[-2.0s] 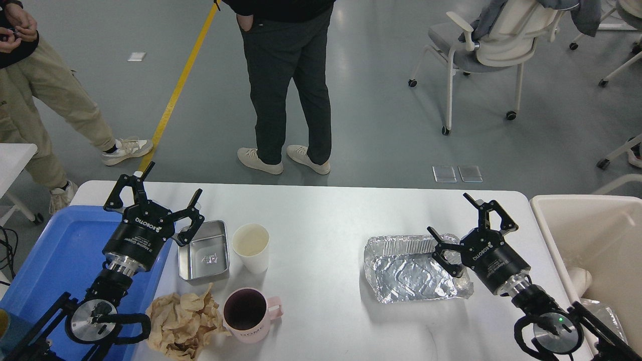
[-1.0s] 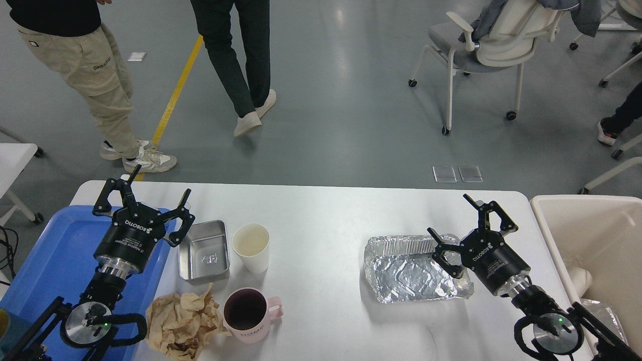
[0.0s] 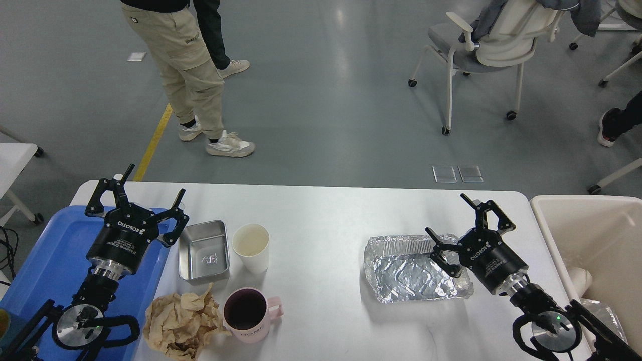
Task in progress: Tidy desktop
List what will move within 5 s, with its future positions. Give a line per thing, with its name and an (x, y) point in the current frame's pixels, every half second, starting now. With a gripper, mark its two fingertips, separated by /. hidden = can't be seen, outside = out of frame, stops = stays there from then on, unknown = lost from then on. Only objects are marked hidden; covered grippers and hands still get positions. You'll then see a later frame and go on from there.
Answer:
robot's left gripper: (141, 166)/(185, 188) (143, 169)/(185, 194) (70, 183)/(98, 224) (6, 180)/(11, 227) outside outside outside (54, 184)/(15, 199) (153, 180)/(115, 177) (218, 259)/(187, 241) (246, 283)/(217, 263)
robot's right gripper: (458, 191)/(427, 222) (458, 192)/(427, 223) (450, 195)/(420, 226) (449, 199)/(419, 230) (449, 202)/(419, 233) (441, 202)/(411, 233) (440, 201)/(409, 232) (429, 192)/(398, 223) (416, 189)/(387, 221) (409, 185)/(380, 218) (409, 183)/(380, 216)

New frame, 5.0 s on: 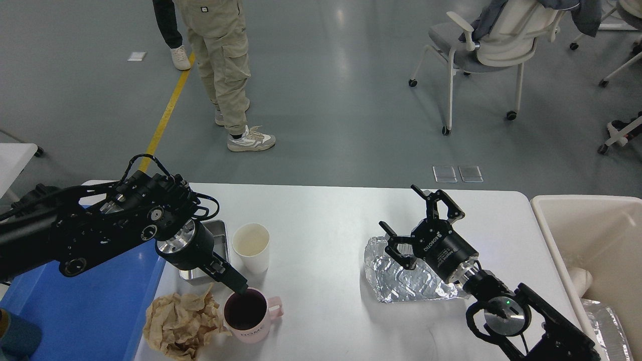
pink mug: (250, 315) (250, 315) (250, 315) (250, 315) (253, 311) (256, 308) (261, 303) (262, 269) (203, 222) (98, 252) (44, 322)
robot's left gripper: (246, 284)/(218, 264) (251, 284)/(222, 265) (252, 290)/(224, 270) (251, 300)/(223, 279) (239, 300)/(227, 291) (241, 293)/(241, 293) (243, 294)/(243, 294) (255, 261)/(255, 261) (194, 202)/(193, 201) (82, 220)/(82, 220) (24, 303)/(23, 303)

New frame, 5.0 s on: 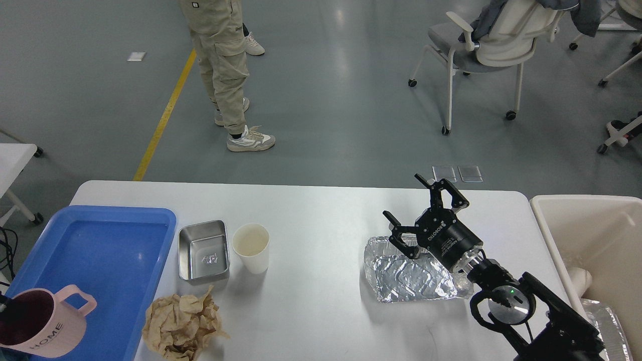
pink mug: (45, 322) (27, 326) (54, 322) (57, 326) (73, 335) stops
robot's left gripper: (25, 300)/(24, 299) outside (37, 310)/(35, 309) (42, 319)/(38, 317) (68, 312)/(34, 303) (117, 199)/(84, 208) (141, 162)/(121, 190) (142, 161)/(128, 193) (83, 185)/(72, 224) (39, 185)/(31, 227) (6, 177)/outside
robot's right gripper: (412, 172)/(383, 206) (416, 173)/(388, 207) (416, 176)/(388, 209) (415, 176)/(387, 209) (415, 175)/(387, 209) (413, 177)/(386, 210) (412, 182)/(385, 215) (411, 187)/(384, 221) (408, 189)/(382, 224) (406, 191)/(381, 225) (403, 191)/(377, 225)

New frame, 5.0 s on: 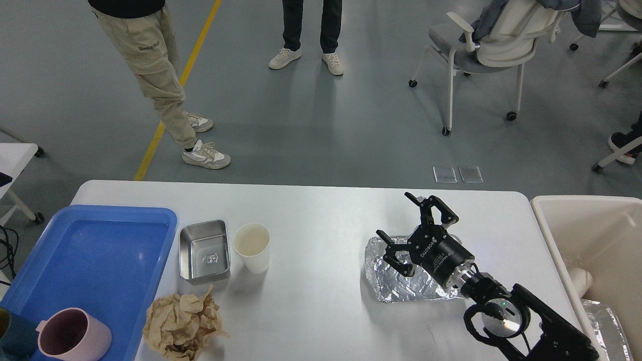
robot's left gripper: (5, 177)/outside (39, 164)/(19, 197) (123, 226)/(93, 209) (153, 252)/(143, 215) (183, 271)/(180, 234) (201, 282)/(200, 244) (205, 294)/(204, 258) (210, 278)/(205, 243) (213, 285)/(212, 256) (212, 277)/(211, 263) (210, 272)/(210, 272)

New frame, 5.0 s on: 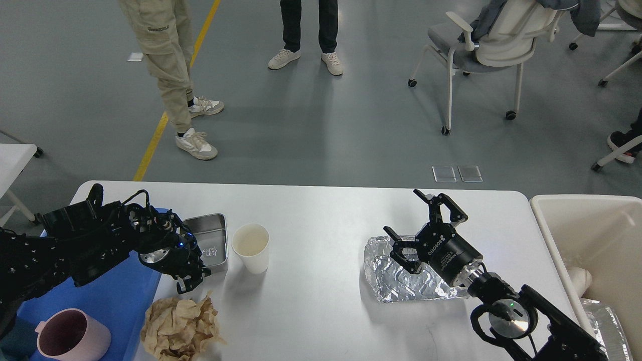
small steel tray: (203, 244) (182, 227) (180, 161) (141, 108) (63, 141) (8, 182) (2, 225) (39, 229) (88, 239) (101, 257) (100, 257)
robot's left gripper: (210, 272)/(210, 272) (202, 261)/(202, 261) (201, 193)/(201, 192) (183, 103)/(183, 102) (98, 126)/(98, 126) (9, 170)/(9, 170) (17, 225)/(17, 225) (61, 230)/(61, 230) (117, 245)/(117, 245) (139, 253)/(119, 241) (120, 232)/(89, 224)
robot's right gripper: (411, 188)/(385, 221) (411, 189)/(384, 222) (408, 187)/(381, 221) (408, 189)/(381, 223) (407, 192)/(381, 226) (405, 194)/(379, 229) (406, 199)/(381, 233) stops

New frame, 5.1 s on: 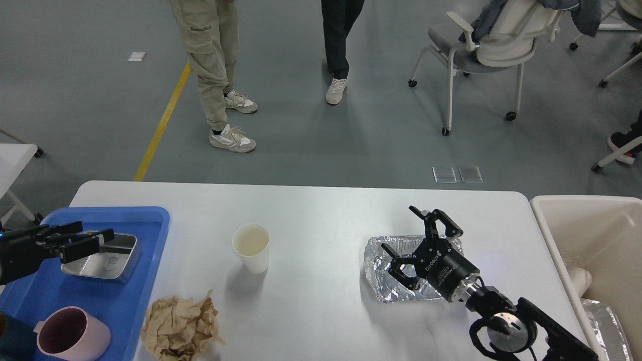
robot's left gripper: (115, 229)/(84, 222) (113, 188)/(91, 200) (103, 157)/(105, 183) (102, 148)/(126, 175) (95, 149)/(123, 178) (93, 148)/(118, 179) (101, 148)/(125, 179) (127, 145)/(148, 176) (127, 145)/(149, 176) (123, 145)/(145, 175) (101, 154)/(123, 184)
robot's right gripper: (408, 204)/(383, 238) (403, 212)/(380, 246) (410, 214)/(387, 248) (412, 214)/(389, 249) (444, 190)/(417, 221) (531, 162)/(504, 198) (559, 186)/(570, 222) (616, 204)/outside (624, 203)/outside (547, 251)/(574, 274) (472, 245)/(493, 262)

